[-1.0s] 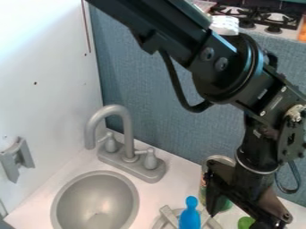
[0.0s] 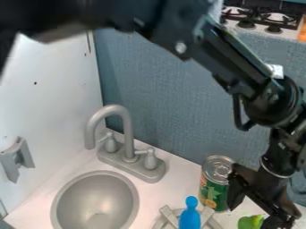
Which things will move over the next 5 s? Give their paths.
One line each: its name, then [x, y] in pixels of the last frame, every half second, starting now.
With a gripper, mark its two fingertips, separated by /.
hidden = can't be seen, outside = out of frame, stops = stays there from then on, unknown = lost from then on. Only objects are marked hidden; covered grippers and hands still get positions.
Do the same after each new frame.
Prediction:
black robot gripper: [230, 210]/[261, 227] [235, 211]/[263, 227] [241, 214]/[268, 227] [246, 222]/[258, 227] [258, 226]/[266, 227] outside outside outside outside outside outside

